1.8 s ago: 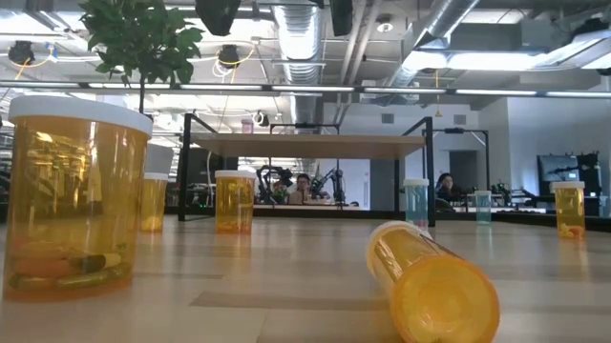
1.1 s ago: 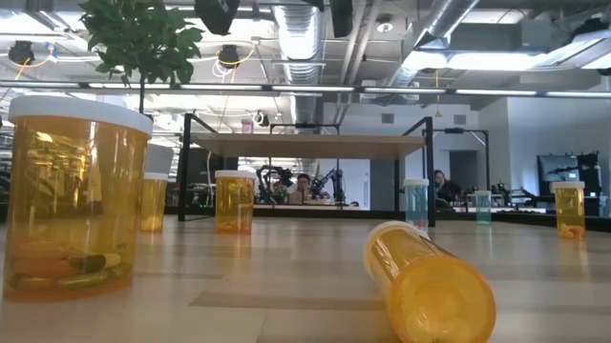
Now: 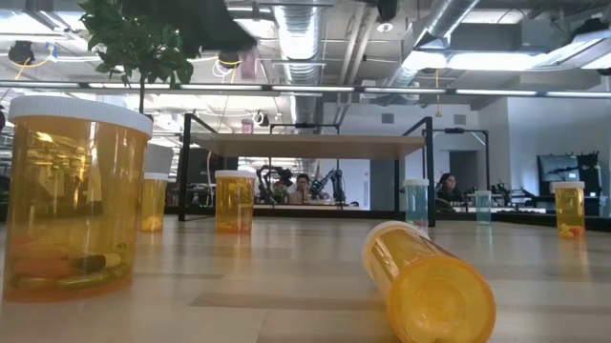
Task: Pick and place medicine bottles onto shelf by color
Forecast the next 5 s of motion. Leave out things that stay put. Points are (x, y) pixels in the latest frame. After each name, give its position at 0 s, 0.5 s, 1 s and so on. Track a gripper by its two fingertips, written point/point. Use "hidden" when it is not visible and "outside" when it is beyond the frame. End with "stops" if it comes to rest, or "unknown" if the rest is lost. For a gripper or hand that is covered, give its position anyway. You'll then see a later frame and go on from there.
pink pill bottle: (249, 60) (248, 114) (243, 119) (239, 120) stops
robot's left gripper: (250, 58)/(254, 55) (251, 108)/(255, 106) (244, 112)/(249, 110) (238, 112)/(242, 109) (240, 122)/(246, 119) (241, 124)/(247, 121) (239, 126)/(248, 121) (234, 106)/(244, 99) (216, 63)/(218, 47) (174, 5)/outside (173, 1)/outside
robot's right gripper: outside outside outside outside outside outside outside outside outside outside (476, 4)/(495, 55)

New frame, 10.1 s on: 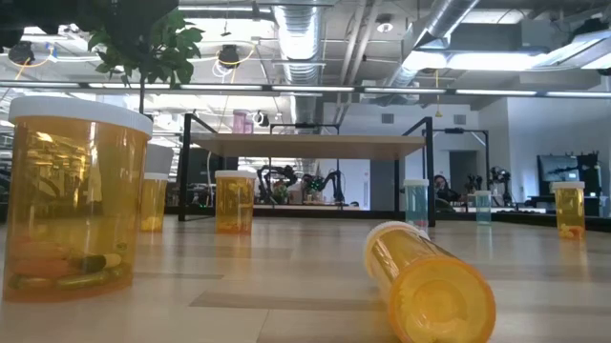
pink pill bottle: hidden hidden hidden (311, 12) (285, 12) (259, 11) (239, 10) (239, 10) (240, 17) (247, 63) (253, 157)
robot's left gripper: (178, 9)/outside (177, 10)/outside (190, 1)/outside (224, 1)/outside (266, 24)/outside (281, 16)/outside (281, 12)/outside (277, 6)/outside (275, 3)/outside (275, 1)/outside (255, 6)/outside
robot's right gripper: outside outside outside/(600, 141) (281, 16)/(295, 37) (229, 9)/(247, 33) (221, 15)/(240, 38) (214, 18)/(234, 40) (213, 18)/(233, 39) (212, 16)/(234, 40) outside/(255, 40) (301, 49)/(328, 72)

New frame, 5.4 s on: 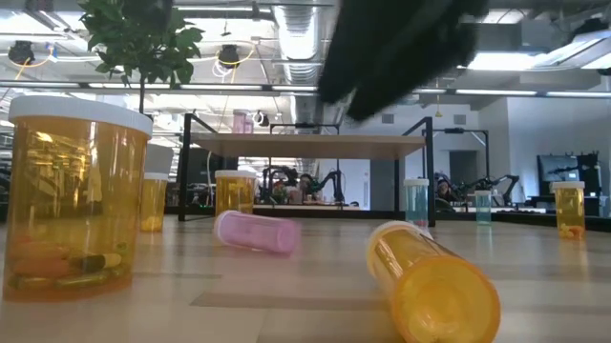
pink pill bottle: (257, 232) (256, 232) (255, 232) (258, 232) (256, 222) (277, 79) (257, 22) (249, 11) (248, 10) stops
robot's left gripper: outside outside outside outside outside (172, 2)/outside (214, 31)/outside (240, 36)/outside (239, 33)/outside (233, 24)/(219, 5) (232, 24)/(220, 7)
robot's right gripper: (312, 123)/(344, 136) (260, 182)/(298, 189) (264, 246)/(302, 241) (275, 245)/(300, 241) (277, 233)/(294, 231) (297, 79)/(312, 88) (271, 23)/(287, 38) (266, 17)/(282, 33) (266, 17)/(282, 33) (261, 10)/(277, 27) (259, 8)/(278, 28)

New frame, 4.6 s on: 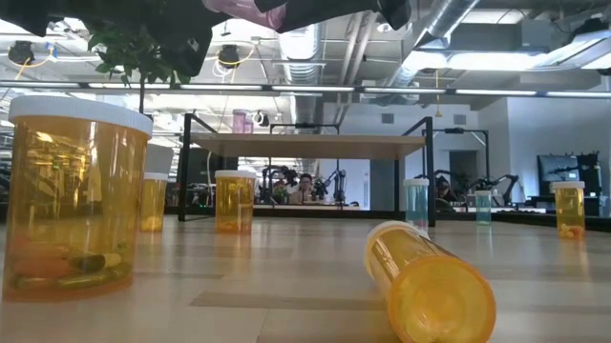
pink pill bottle: (244, 6) (245, 9) (245, 29) (236, 65) (227, 85) (228, 116) (232, 119) stops
robot's left gripper: (233, 24)/(220, 5) (232, 24)/(220, 7) (240, 45)/(232, 33) (229, 55)/(227, 50) (223, 85)/(224, 82) (227, 115)/(228, 114) (231, 116)/(232, 115) (235, 115)/(236, 114) (232, 116)/(233, 114) (231, 116)/(233, 115) (235, 106)/(238, 104)
robot's right gripper: (261, 10)/(277, 27) (258, 7)/(279, 29) outside/(315, 33) outside/(329, 16) outside/(330, 16) outside/(330, 17) stops

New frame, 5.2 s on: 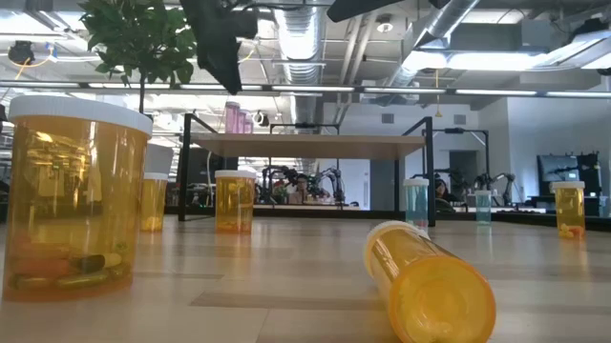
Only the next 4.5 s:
robot's left gripper: (234, 95)/(237, 92) outside (165, 8)/outside (170, 22)/(156, 4) (167, 15)/outside (179, 21)/(167, 4) (183, 32)/(170, 15) (171, 25)/(155, 5) (171, 26)/(154, 6) (174, 31)/(155, 11)
robot's right gripper: outside/(332, 20) outside/(334, 18) outside/(316, 10) outside/(286, 16) outside/(286, 5) outside/(287, 23) outside/(311, 18) (332, 25)/(349, 50) outside outside

